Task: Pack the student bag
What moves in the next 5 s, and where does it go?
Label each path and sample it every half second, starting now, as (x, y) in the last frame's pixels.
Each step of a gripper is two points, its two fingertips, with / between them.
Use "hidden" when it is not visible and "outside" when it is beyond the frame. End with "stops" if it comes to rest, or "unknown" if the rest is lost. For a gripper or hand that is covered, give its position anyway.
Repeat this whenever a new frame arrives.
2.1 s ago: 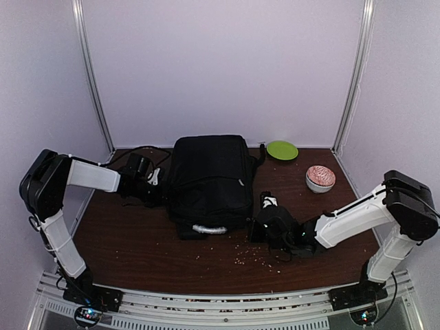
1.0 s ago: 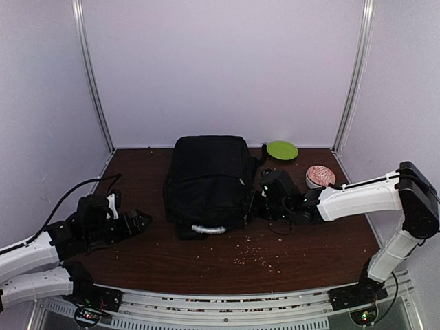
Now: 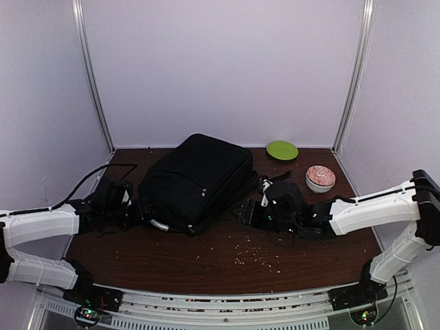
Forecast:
right gripper: (234, 210)/(238, 219) (218, 215)/(220, 223) (213, 217)/(215, 225) (215, 215)/(217, 223) (207, 210)/(209, 218) (213, 215)/(215, 223) (209, 218)/(211, 226) (199, 220)/(201, 227) (188, 222)/(190, 229) (199, 224)/(201, 230) (219, 225)/(221, 232)

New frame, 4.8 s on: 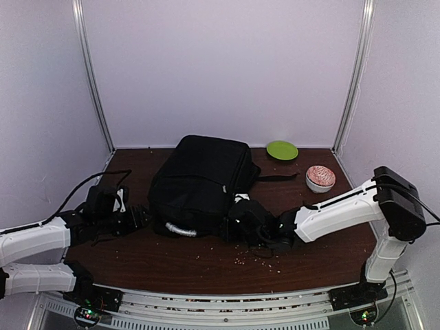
left gripper: (148, 212)/(150, 219) (154, 214)/(155, 222) (155, 214)/(156, 222) (155, 214)/(157, 222) (160, 214)/(164, 224) (170, 211)/(178, 227) (186, 201)/(182, 229) (180, 223)/(178, 232) (180, 223)/(178, 232) (176, 223)/(174, 232) (173, 224)/(171, 234)
right gripper: (220, 224)/(221, 231) (218, 227)/(220, 233) (217, 227)/(219, 232) (217, 226)/(219, 231) (218, 226)/(219, 231) (218, 226)/(219, 231) (218, 226)/(220, 231) (221, 228)/(223, 232) (226, 229)/(227, 233) (232, 224)/(233, 229) (236, 218)/(237, 223)

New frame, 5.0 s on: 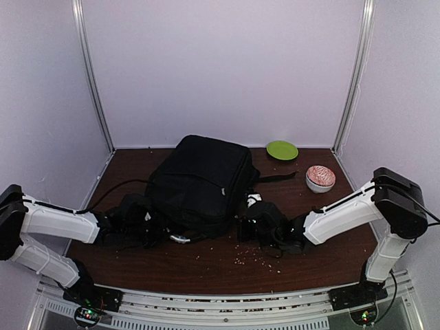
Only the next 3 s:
black backpack: (201, 186) (201, 186) (201, 186) (201, 186) (194, 189) (189, 192) (224, 181)
left gripper: (173, 224)/(171, 234) (173, 224)/(171, 234) (173, 224)/(171, 234) (173, 224)/(172, 234) (158, 224)/(157, 234) (151, 225)/(149, 234) (211, 217)/(210, 227)
right gripper: (236, 219)/(237, 223) (238, 210)/(238, 215) (239, 204)/(239, 208) (243, 205)/(246, 215) (252, 200)/(258, 212) (266, 202)/(271, 214) (273, 201)/(279, 214)

